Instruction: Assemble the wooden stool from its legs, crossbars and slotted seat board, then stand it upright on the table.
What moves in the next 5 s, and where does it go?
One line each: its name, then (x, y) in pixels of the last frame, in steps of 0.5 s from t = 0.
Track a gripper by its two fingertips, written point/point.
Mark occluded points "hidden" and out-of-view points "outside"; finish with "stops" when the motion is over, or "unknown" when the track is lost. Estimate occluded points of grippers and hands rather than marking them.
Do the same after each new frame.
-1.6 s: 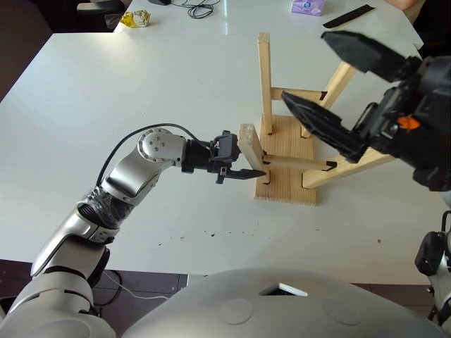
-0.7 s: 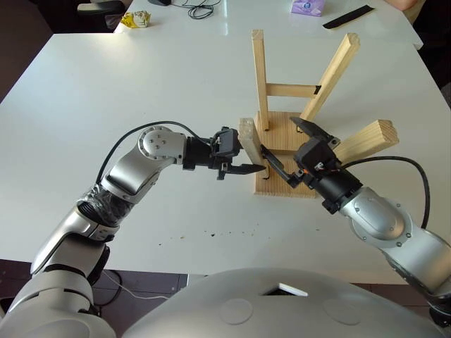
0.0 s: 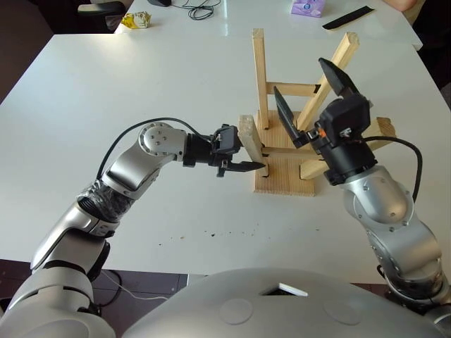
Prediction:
wooden stool: (296, 119) (296, 119) (295, 120) (291, 117) (271, 104) (274, 102) (275, 101) (275, 101) (275, 101) (276, 100) (280, 98)
left gripper: (266, 165)/(262, 142) (265, 165)/(262, 142) (265, 165)/(261, 142) (262, 163)/(258, 140) (250, 150)/(243, 129) (234, 164)/(224, 141) (224, 115)/(213, 100) (222, 50)/(209, 46) (247, 10)/(230, 10) (297, 55)/(281, 50) (243, 12)/(227, 10)
right gripper: (274, 86)/(319, 58) (270, 107)/(308, 82) (266, 129)/(297, 106) (302, 74)/(345, 59) (364, 51)/(402, 47) (378, 72)/(414, 71) (378, 90)/(414, 90) (375, 103)/(411, 104) (368, 100)/(405, 100) (355, 101)/(390, 97) (362, 108)/(399, 107)

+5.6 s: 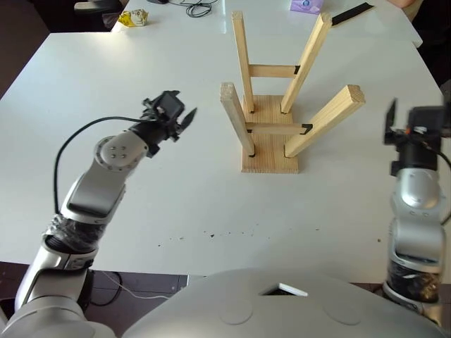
wooden stool: (280, 97) (272, 89) (283, 94) (283, 94) (280, 106) stops
left gripper: (197, 107)/(180, 92) (235, 113)/(219, 96) (216, 99)/(199, 86) (241, 76)/(224, 68) (255, 97)/(245, 87) (219, 100)/(210, 94) (181, 93)/(172, 90) (219, 108)/(214, 101) (222, 111)/(218, 104) (228, 37)/(221, 34) outside
right gripper: (395, 98)/(434, 106) (316, 94)/(349, 86) (352, 123)/(386, 125) (334, 101)/(364, 99) (295, 110)/(323, 106) (329, 117)/(356, 118) (372, 123)/(397, 129) (345, 104)/(372, 108) (339, 105)/(365, 106) (347, 111)/(373, 112) (344, 111)/(371, 111)

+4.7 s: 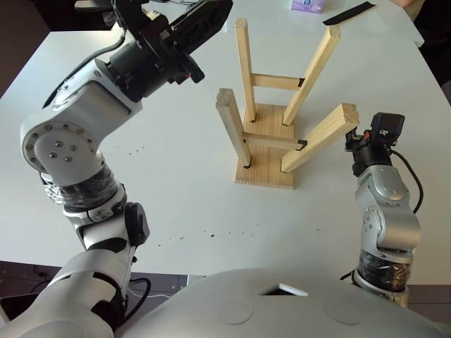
wooden stool: (279, 108) (279, 108) (281, 110) (284, 106) (284, 104) (282, 104) (274, 104) (254, 107) (250, 107) (250, 108) (245, 110)
left gripper: (233, 0)/(223, 0) outside (274, 37)/(268, 35) outside outside (303, 38)/(297, 37) outside (147, 67)/(143, 65) (190, 131)/(187, 128) (216, 169)/(214, 166) (216, 173)/(214, 170)
right gripper: (350, 114)/(377, 115) (340, 109)/(366, 108) (334, 107)/(360, 106) (335, 106)/(362, 106) (336, 108)/(363, 108) (328, 126)/(352, 122) (300, 159)/(317, 147) (264, 183)/(272, 163) (328, 132)/(341, 120) (316, 95)/(330, 88) (288, 113)/(295, 107)

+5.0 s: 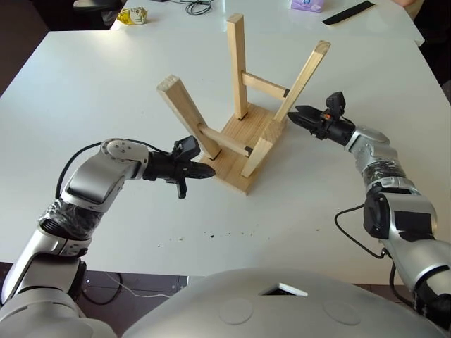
wooden stool: (245, 110) (242, 106) (246, 110) (248, 109) (243, 119) (237, 129) (237, 136) (246, 138) stops
left gripper: (216, 173)/(214, 170) (195, 148)/(194, 145) (202, 159)/(199, 156) (208, 184)/(206, 180) (207, 171)/(206, 168) (207, 158)/(205, 155) (204, 152)/(202, 148) (197, 154)/(195, 148) (181, 183)/(179, 172) (184, 190)/(182, 187) (189, 194)/(188, 191)
right gripper: (288, 113)/(295, 107) (276, 166)/(277, 154) (313, 119)/(327, 108) (301, 86)/(315, 79) (294, 115)/(303, 105) (287, 144)/(291, 132) (291, 165)/(292, 149) (312, 175)/(315, 153) (313, 200)/(324, 177) (296, 196)/(312, 183) (292, 200)/(298, 194)

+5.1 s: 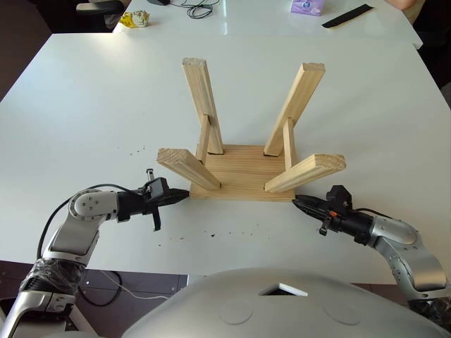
wooden stool: (247, 138) (247, 135) (249, 135) (264, 132) (257, 141) (257, 141) (255, 143) (246, 153) (243, 156) (242, 156) (247, 154)
left gripper: (190, 194)/(189, 192) (190, 192)/(189, 189) (187, 200)/(185, 197) (180, 198)/(179, 195) (202, 205)/(201, 203) (206, 227)/(205, 224) (221, 210)/(220, 208) (189, 188)/(187, 185) (176, 207)/(175, 204) (183, 227)/(183, 215) (193, 230)/(191, 214)
right gripper: (292, 201)/(295, 196) (292, 198)/(295, 194) (298, 206)/(300, 203) (314, 214)/(316, 210) (316, 200)/(318, 197) (358, 165)/(361, 160) (321, 157)/(330, 137) (304, 196)/(317, 165) (307, 213)/(323, 181) (311, 218)/(326, 184) (309, 221)/(321, 186)

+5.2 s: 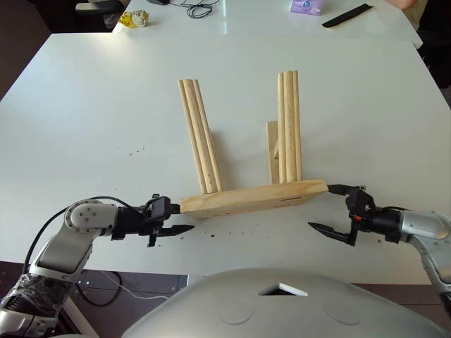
wooden stool: (250, 153) (257, 151) (260, 150) (260, 150) (256, 145) (256, 146) (254, 150) (264, 153) (262, 156) (257, 157) (253, 158)
left gripper: (195, 227)/(193, 210) (206, 232)/(203, 211) (208, 225)/(205, 205) (214, 222)/(210, 202) (209, 211)/(207, 197) (205, 208)/(205, 196) (202, 210)/(202, 198) (195, 203)/(194, 190) (190, 207)/(184, 191) (190, 196)/(180, 186) (191, 180)/(177, 179)
right gripper: (308, 223)/(319, 187) (309, 224)/(319, 185) (306, 225)/(317, 186) (299, 222)/(310, 187) (292, 220)/(301, 186) (292, 211)/(297, 192) (291, 213)/(296, 197) (299, 221)/(305, 206) (311, 224)/(317, 211) (327, 211)/(328, 204) (343, 194)/(338, 196)

